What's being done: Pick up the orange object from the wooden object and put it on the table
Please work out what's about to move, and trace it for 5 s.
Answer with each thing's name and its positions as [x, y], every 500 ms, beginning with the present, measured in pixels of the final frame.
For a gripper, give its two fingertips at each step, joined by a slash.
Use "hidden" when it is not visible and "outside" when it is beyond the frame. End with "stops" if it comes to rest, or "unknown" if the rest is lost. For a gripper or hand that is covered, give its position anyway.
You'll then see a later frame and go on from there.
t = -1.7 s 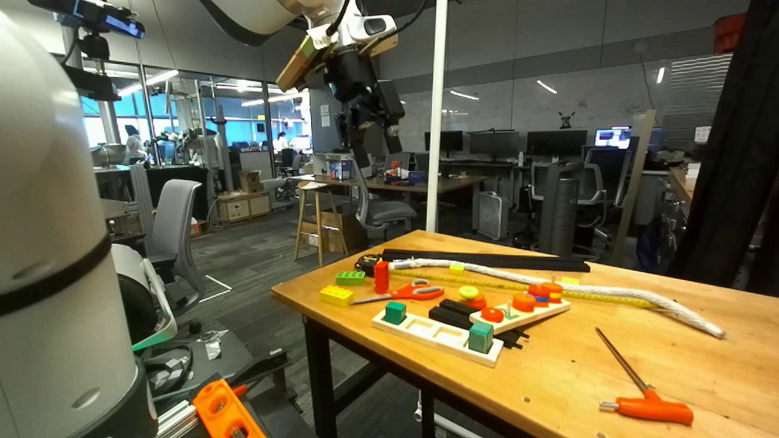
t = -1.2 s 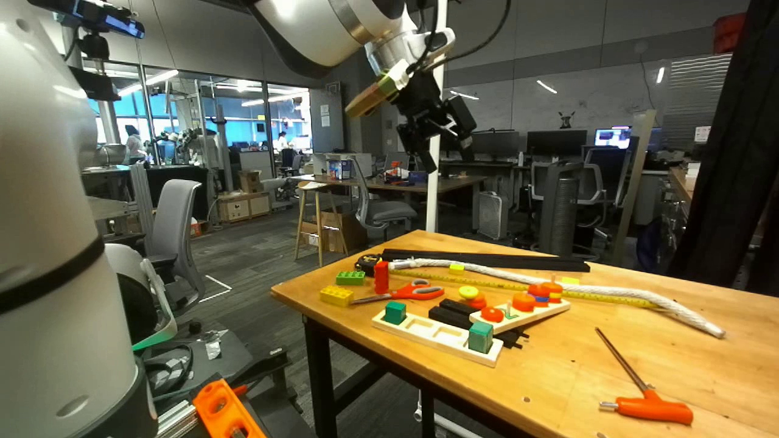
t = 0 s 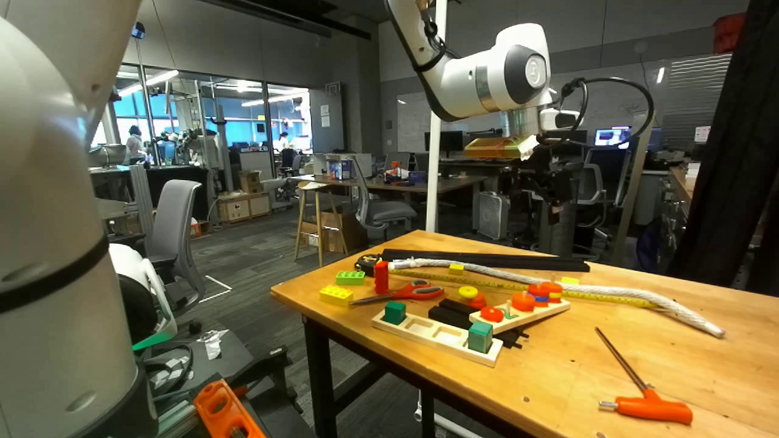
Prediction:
orange ring: [551, 287] [551, 287] [551, 287] [551, 287] [551, 287] [551, 287] [551, 287] [555, 288] [555, 280] [546, 258] [506, 271]
gripper: [555, 223]/[519, 216] [564, 238]/[527, 229] [566, 256]/[529, 244] [569, 280]/[531, 264] [571, 287]/[532, 270] [577, 293]/[537, 275] [578, 296]/[540, 279] [567, 295]/[549, 286] [568, 288]/[550, 280] [561, 264]/[543, 257] [519, 275]/[502, 267]

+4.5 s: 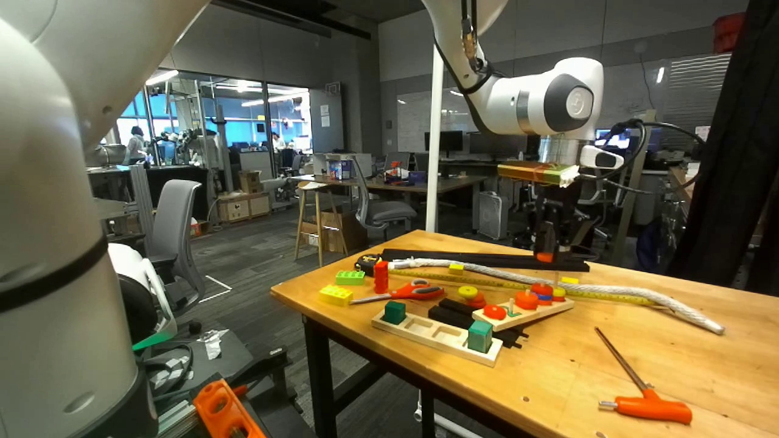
orange ring: [545, 257] [503, 272] [483, 281] [466, 290] [458, 292] [451, 294] stops
gripper: [559, 263]/[542, 256] [516, 276]/[499, 269] [482, 295]/[466, 286] [476, 296]/[459, 287] [477, 294]/[461, 285] [483, 293]/[458, 280] [491, 291]/[455, 273] [503, 250]/[467, 237] [486, 204]/[460, 198] [449, 204]/[434, 193] [370, 132]/[349, 132]

